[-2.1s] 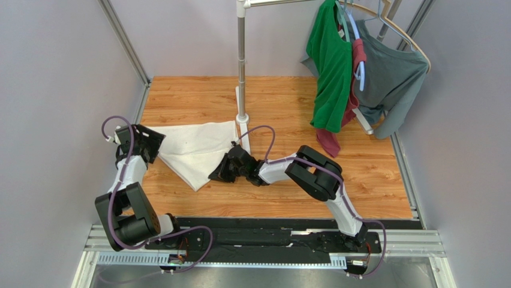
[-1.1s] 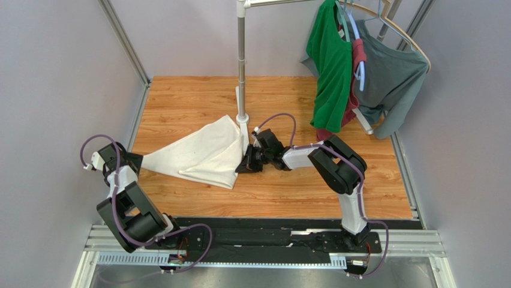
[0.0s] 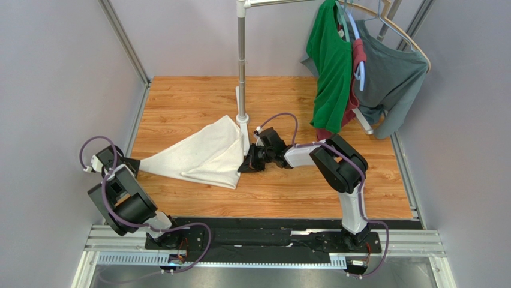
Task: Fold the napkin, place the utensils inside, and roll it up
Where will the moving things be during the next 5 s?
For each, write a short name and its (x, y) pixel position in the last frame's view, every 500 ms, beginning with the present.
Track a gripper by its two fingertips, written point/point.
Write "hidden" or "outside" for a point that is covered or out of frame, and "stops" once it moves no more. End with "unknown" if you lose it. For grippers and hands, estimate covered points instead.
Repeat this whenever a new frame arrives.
white cloth napkin: (204, 156) (204, 156) (204, 156) (207, 156) (210, 156) (213, 156) (216, 157) stops
robot's left gripper: (134, 173)/(136, 165) (133, 171)/(134, 166) (134, 168)/(134, 168) (138, 166)/(138, 166) (152, 138)/(152, 138) (195, 134)/(195, 134) (226, 146)/(226, 146) (230, 158)/(230, 158) (236, 170)/(236, 170) (233, 175)/(233, 175) (233, 177)/(233, 177)
robot's right gripper: (240, 171)/(240, 171) (240, 171)/(240, 171) (240, 170)/(240, 170) (242, 170)/(246, 172) (254, 175)/(261, 176) (268, 175)/(275, 176) (268, 172)/(275, 174) (266, 171)/(272, 173) stops

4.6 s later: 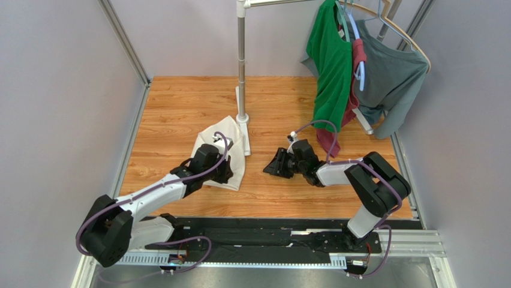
robot's left gripper: (233, 174)/(233, 174) (233, 178)/(233, 178) (223, 169)/(237, 173) (198, 159)/(214, 155) (199, 165)/(215, 160) (198, 167)/(213, 161) (192, 174)/(206, 166) (183, 166)/(196, 156) (172, 163)/(183, 152) stops
robot's right gripper: (263, 170)/(269, 172) (263, 170)/(269, 172) (258, 172)/(265, 173) (238, 170)/(245, 171) (236, 181)/(240, 181) (236, 186)/(238, 186) (234, 188)/(242, 187) (231, 178)/(238, 169) (215, 192)/(218, 181) (215, 188)/(217, 177) (214, 187)/(215, 177)

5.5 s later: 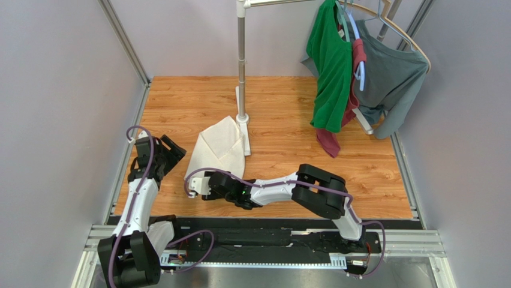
robot's left gripper: (173, 162)/(184, 151) (174, 162)/(184, 151) (173, 162)/(184, 150) (173, 162)/(184, 150) (172, 163)/(183, 151) (173, 168)/(184, 157) (186, 171)/(197, 164) (186, 178)/(196, 171) (197, 182)/(206, 174) (206, 177)/(213, 168) (207, 170)/(214, 162)
robot's right gripper: (215, 186)/(216, 174) (213, 186)/(214, 174) (212, 185)/(214, 174) (215, 180)/(215, 178) (214, 187)/(214, 187) (219, 187)/(219, 187) (221, 179)/(221, 179) (225, 174)/(225, 174) stops

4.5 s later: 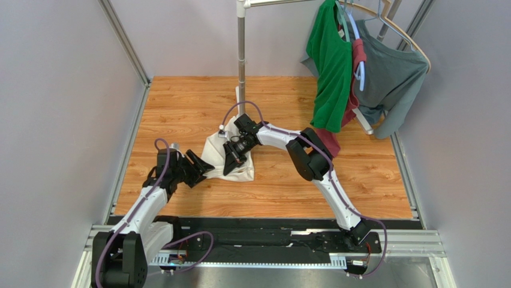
robot's left gripper: (206, 176)/(213, 167) (207, 169)/(214, 161) (206, 167)/(213, 159) (203, 170)/(211, 161) (202, 169)/(210, 161) (202, 169)/(210, 161) (202, 168)/(210, 161) stops
robot's right gripper: (226, 174)/(226, 174) (226, 174)/(226, 174) (226, 173)/(226, 173) (223, 170)/(231, 169) (234, 170)/(243, 163) (232, 179)/(239, 169) (240, 174)/(241, 172) (240, 172)/(240, 172) (240, 173)/(247, 168) (233, 167)/(240, 156) (218, 186)/(221, 172)

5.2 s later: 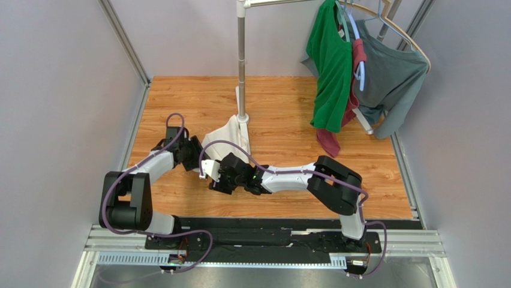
robot's left gripper: (200, 165)/(210, 158) (200, 165)/(210, 158) (200, 165)/(210, 158) (195, 160)/(207, 153) (188, 168)/(200, 160) (191, 176)/(201, 169) (193, 176)/(202, 170) stops
robot's right gripper: (218, 186)/(221, 173) (218, 180)/(220, 168) (220, 175)/(221, 169) (220, 177)/(220, 176) (221, 180)/(221, 179) (222, 179)/(222, 179) (223, 179)/(223, 178) (223, 179)/(224, 177) (223, 175)/(227, 166) (216, 185)/(219, 174) (219, 185)/(222, 175)

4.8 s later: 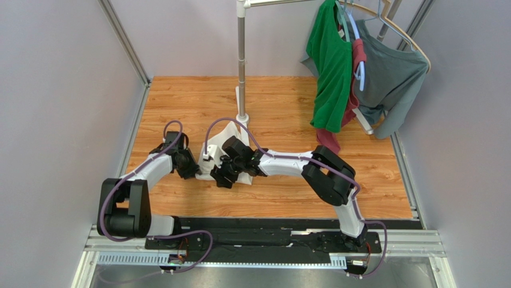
white cloth napkin: (226, 158) (227, 159) (228, 160) (230, 161) (233, 163) (235, 161) stops
robot's left gripper: (197, 175)/(200, 173) (196, 175)/(200, 173) (193, 173)/(203, 167) (184, 167)/(196, 160) (193, 169)/(203, 164) (197, 171)/(206, 167) (206, 169)/(207, 169) stops
robot's right gripper: (218, 185)/(221, 175) (220, 180)/(222, 174) (220, 177)/(220, 177) (223, 180)/(223, 180) (226, 179)/(226, 179) (228, 177)/(228, 177) (227, 176)/(227, 176) (228, 174)/(230, 174) (229, 168)/(234, 165) (233, 178)/(239, 170) (243, 185)/(249, 178)

